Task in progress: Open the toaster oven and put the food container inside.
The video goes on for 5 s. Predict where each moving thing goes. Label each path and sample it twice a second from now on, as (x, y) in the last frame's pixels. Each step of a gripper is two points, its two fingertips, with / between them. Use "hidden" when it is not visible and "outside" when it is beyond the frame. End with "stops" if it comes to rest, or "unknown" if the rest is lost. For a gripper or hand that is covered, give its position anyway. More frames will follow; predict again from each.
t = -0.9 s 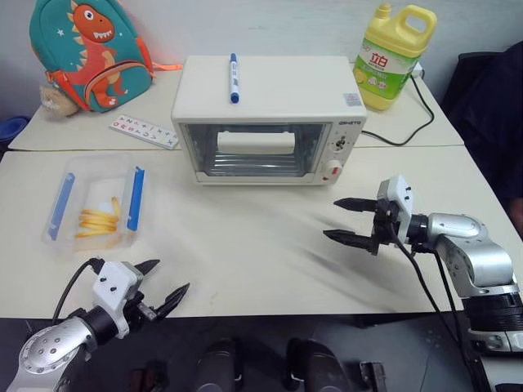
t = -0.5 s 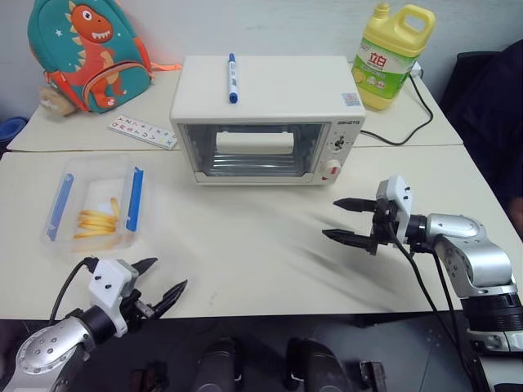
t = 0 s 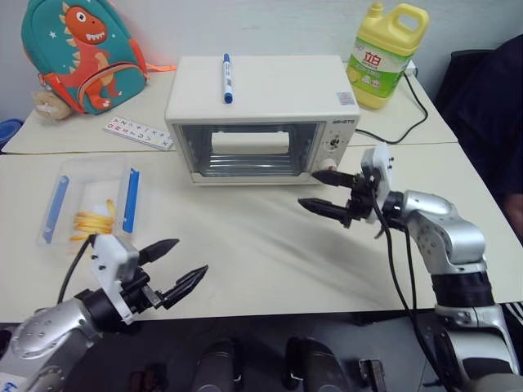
glass oven door with white handle: (250, 151) (246, 151) (240, 169) (235, 185) (237, 212) (237, 217) stops
clear container of fries with blue clips: (91, 207) (85, 209) (79, 212) (72, 215) (71, 215) (69, 215) (72, 213) stops
left gripper: (179, 240)/(208, 265) (161, 209)/(193, 238) (176, 166)/(187, 182) (195, 151)/(190, 156) (195, 222)/(190, 225) (195, 230)/(191, 233) (79, 262)/(115, 260) (58, 228)/(66, 243) (46, 210)/(40, 243) (42, 232)/(37, 258) (65, 229)/(60, 243)
right gripper: (311, 174)/(297, 200) (283, 149)/(264, 176) (277, 174)/(263, 206) (271, 195)/(263, 233) (326, 220)/(327, 261) (316, 188)/(326, 234) (296, 185)/(312, 229) (287, 185)/(300, 227) (289, 186)/(298, 228) (287, 187)/(297, 230) (285, 188)/(293, 232)

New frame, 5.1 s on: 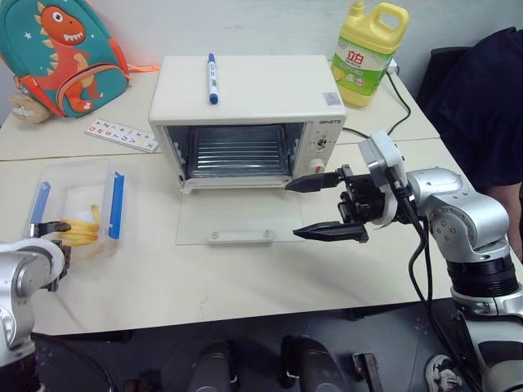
glass oven door with white handle: (240, 217) (237, 217) (243, 217) (243, 217) (246, 217) (243, 217) (242, 217) (240, 217) (238, 217) (236, 208) (230, 161)
clear container of fries with blue clips: (74, 213) (74, 207) (101, 207) (186, 197) (240, 194) (242, 194) (241, 191) (238, 175) (234, 158) (232, 149) (230, 149)
left gripper: (70, 226)/(65, 238) (57, 230)/(56, 238) (53, 216)/(50, 220) (145, 195)/(141, 198) (197, 170)/(194, 175) (194, 151)/(190, 158) (209, 243)/(206, 249) (180, 227)/(187, 244) (152, 210)/(168, 238) (130, 193)/(154, 234) (104, 172)/(133, 210)
right gripper: (284, 188)/(293, 232) (296, 182)/(307, 230) (307, 182)/(319, 232) (313, 186)/(317, 232) (317, 192)/(314, 234) (308, 208)/(304, 238) (281, 241)/(281, 244) (289, 247)/(290, 250) (297, 252)/(299, 256) (310, 239)/(311, 245) (350, 170)/(345, 191)

